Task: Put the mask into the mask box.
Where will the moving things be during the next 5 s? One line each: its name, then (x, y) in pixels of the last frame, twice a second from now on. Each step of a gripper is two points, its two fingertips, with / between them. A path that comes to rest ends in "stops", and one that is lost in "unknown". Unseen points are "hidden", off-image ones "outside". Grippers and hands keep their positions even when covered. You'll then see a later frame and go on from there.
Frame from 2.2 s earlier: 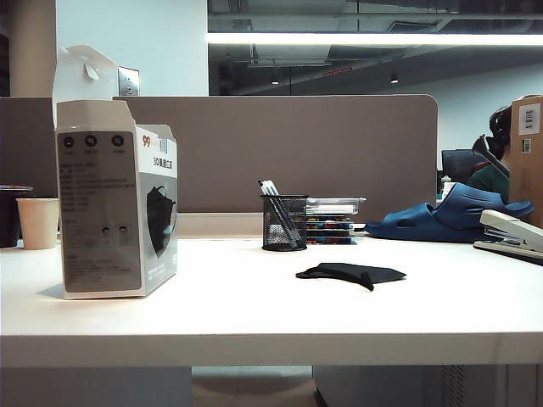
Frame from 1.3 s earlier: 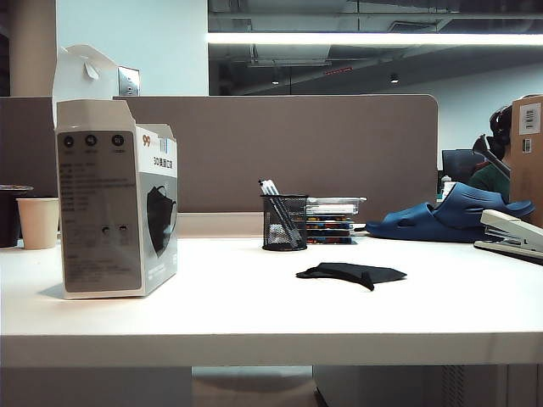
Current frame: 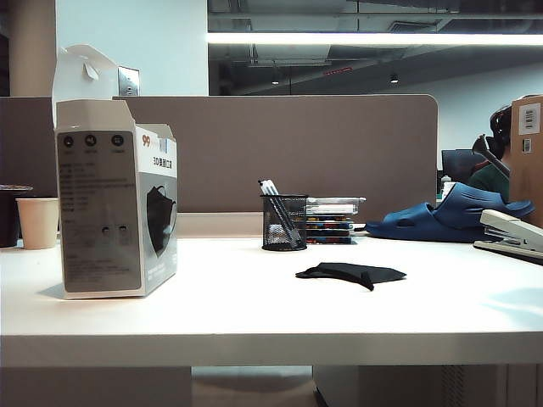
black face mask: (351, 274) (351, 274) (351, 274) (351, 274) (348, 274) (337, 273) (334, 273) (333, 275) (335, 271) (341, 265) (345, 259)
robot's right gripper: outside/(511, 7) (374, 132)/(422, 151) (352, 199)/(395, 204) (343, 262)/(386, 263) (353, 272)/(371, 272) (359, 271)/(359, 271) (335, 215)/(336, 215) (315, 224)/(360, 236) (302, 253)/(345, 260) (316, 276)/(361, 273) (342, 279)/(353, 277)

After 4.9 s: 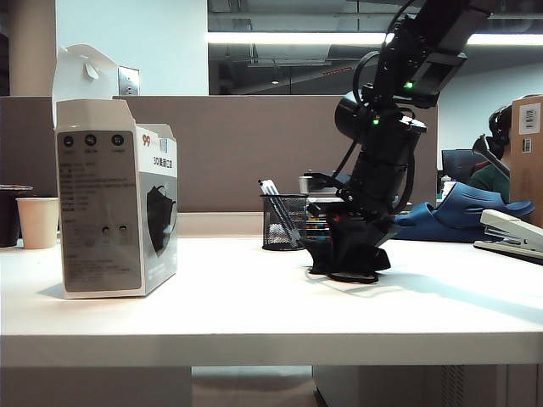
black face mask: (345, 259) (340, 258) (319, 216) (301, 155) (272, 98) (243, 72) (207, 45) (161, 61) (137, 83) hidden hidden
grey and white mask box: (115, 190) (115, 190) (115, 190) (115, 190) (115, 190) (119, 190) (131, 189) (126, 183) (127, 181) (128, 180) (133, 181)
robot's left gripper: outside outside outside outside outside/(40, 24) (43, 87)/(81, 77) (79, 95)/(85, 93) (85, 77)/(86, 76) stops
robot's right gripper: (341, 279)/(355, 277) (340, 273)/(341, 273) (316, 226)/(317, 226) (295, 160)/(296, 161) (259, 105)/(260, 106) (239, 88)/(240, 89) (194, 49)/(195, 50) (145, 61)/(146, 62) (109, 92)/(110, 93) (106, 131)/(108, 132) (125, 115)/(156, 137)

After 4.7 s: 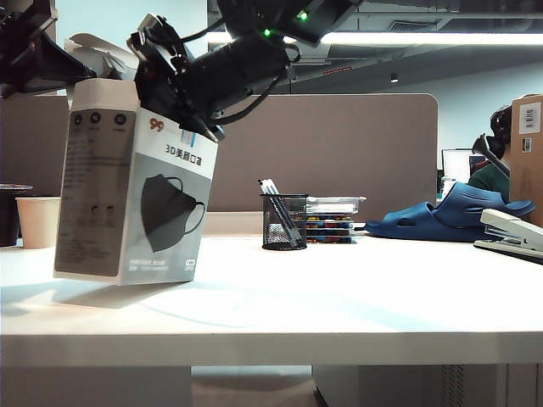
black face mask: hidden (132, 115) (133, 115) (136, 115) hidden (124, 103) (124, 103) hidden hidden hidden hidden
grey and white mask box: (132, 177) (135, 184) (140, 187) (146, 187) (142, 186) (137, 185) (137, 185) (139, 186) (137, 188) stops
robot's left gripper: (86, 76)/(87, 75) (85, 80)/(86, 80) (85, 89)/(87, 88) (92, 87)/(94, 86) (87, 84)/(89, 83) (87, 84)/(88, 83) (87, 84)/(88, 83) (91, 83)/(92, 82) (78, 90)/(106, 73) (71, 51)/(109, 30) outside
robot's right gripper: (112, 129)/(130, 142) (120, 95)/(163, 128) (138, 66)/(146, 72) (124, 96)/(129, 100) (141, 103)/(146, 107) (155, 76)/(162, 82) (148, 99)/(155, 105) (153, 128)/(160, 132) (161, 85)/(163, 87) (217, 48)/(218, 49) (297, 2)/(297, 2)

